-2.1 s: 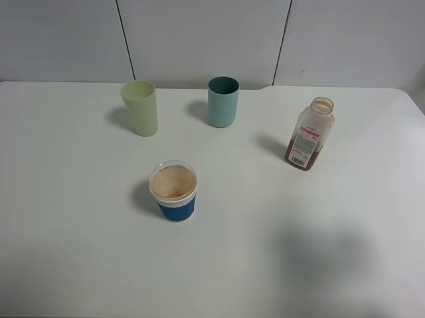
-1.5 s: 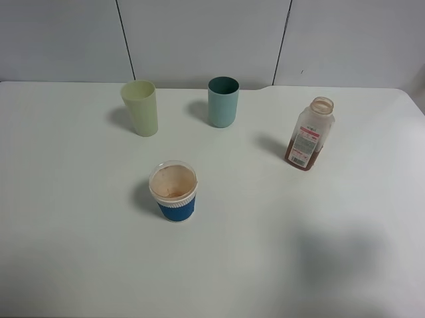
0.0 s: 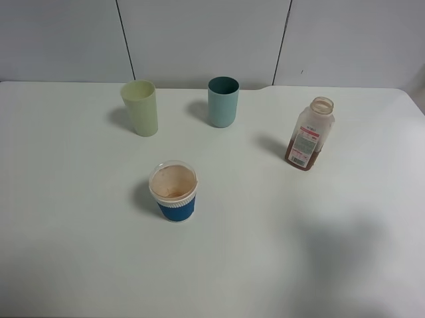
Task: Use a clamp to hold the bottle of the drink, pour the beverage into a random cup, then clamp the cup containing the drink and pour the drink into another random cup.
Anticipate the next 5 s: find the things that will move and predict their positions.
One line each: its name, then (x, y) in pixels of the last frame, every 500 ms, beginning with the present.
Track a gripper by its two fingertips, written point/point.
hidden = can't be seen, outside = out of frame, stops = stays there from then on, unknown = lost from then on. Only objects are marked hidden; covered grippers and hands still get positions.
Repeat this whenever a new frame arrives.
black robot gripper: outside (414, 187)/(417, 185) (388, 182)/(392, 179) (383, 179)/(387, 176) (374, 185)/(379, 181) (349, 182)/(354, 178) (334, 179)/(340, 175) (319, 175)/(325, 171) (310, 172)/(316, 168) (302, 167)/(316, 163) (296, 163)/(318, 154)

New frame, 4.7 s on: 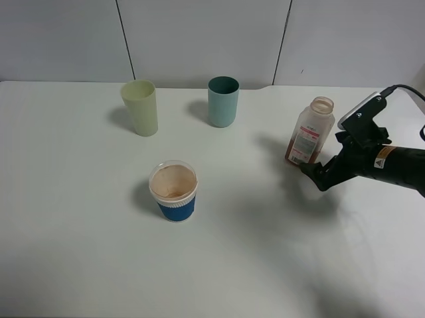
clear plastic drink bottle: (310, 134) (310, 134) (311, 133) (314, 130) (313, 128) (307, 127) (301, 124) (293, 116) (285, 108) (276, 104) (262, 112)
black robot gripper: (299, 166)/(316, 161) (295, 161)/(319, 150) (293, 153)/(320, 139) (299, 146)/(322, 133) (299, 143)/(321, 131) (294, 142)/(316, 129) (289, 138)/(311, 126) (283, 129)/(305, 117) (277, 120)/(298, 108) (270, 115)/(290, 102) (258, 121)/(275, 107)

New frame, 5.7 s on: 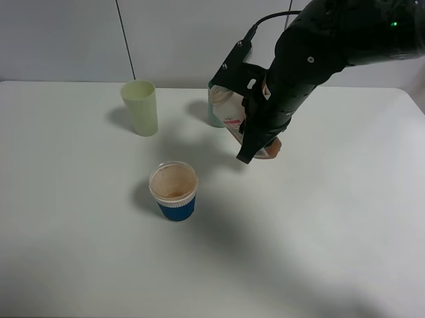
clear plastic drink bottle: (244, 123) (243, 133) (237, 131) (233, 131) (238, 133) (229, 145) (226, 149) (227, 148) (222, 155) (223, 152) (220, 147)
black robot gripper: (242, 131)/(256, 113) (240, 138)/(253, 119) (235, 138)/(247, 117) (232, 139)/(243, 118) (238, 143)/(245, 120) (231, 155)/(237, 131) (230, 159)/(233, 135) (231, 158)/(231, 134) (227, 166)/(223, 141) (228, 163)/(224, 139) (225, 158)/(219, 133)

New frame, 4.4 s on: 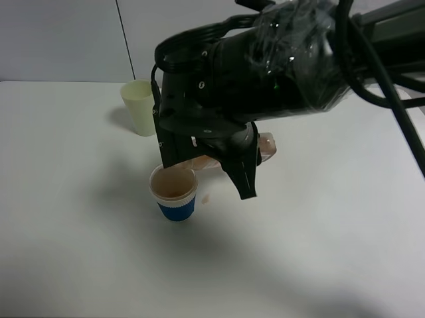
clear plastic drink bottle: (224, 154) (221, 148) (216, 142) (216, 147) (217, 145) (215, 143) (215, 141) stops
black robot gripper: (229, 164)/(225, 140) (226, 159)/(220, 134) (221, 153)/(214, 129) (221, 158)/(213, 134) (223, 156)/(213, 132) (224, 153)/(211, 129) (225, 151)/(209, 128) (225, 149)/(208, 127) stops

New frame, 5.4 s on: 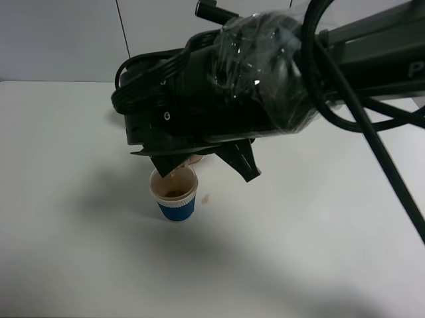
clear plastic drink bottle: (214, 138) (214, 134) (213, 130) (212, 127) (209, 126) (209, 126) (209, 126) hidden hidden hidden hidden
black robot gripper: (227, 148)/(208, 126) (227, 144)/(207, 123) (226, 139)/(205, 119) (226, 135)/(203, 116) (224, 134)/(200, 115) (223, 134)/(200, 115) (223, 134)/(200, 115) (221, 131)/(197, 113) (218, 129)/(193, 112) (217, 132)/(192, 115) (217, 135)/(193, 117)

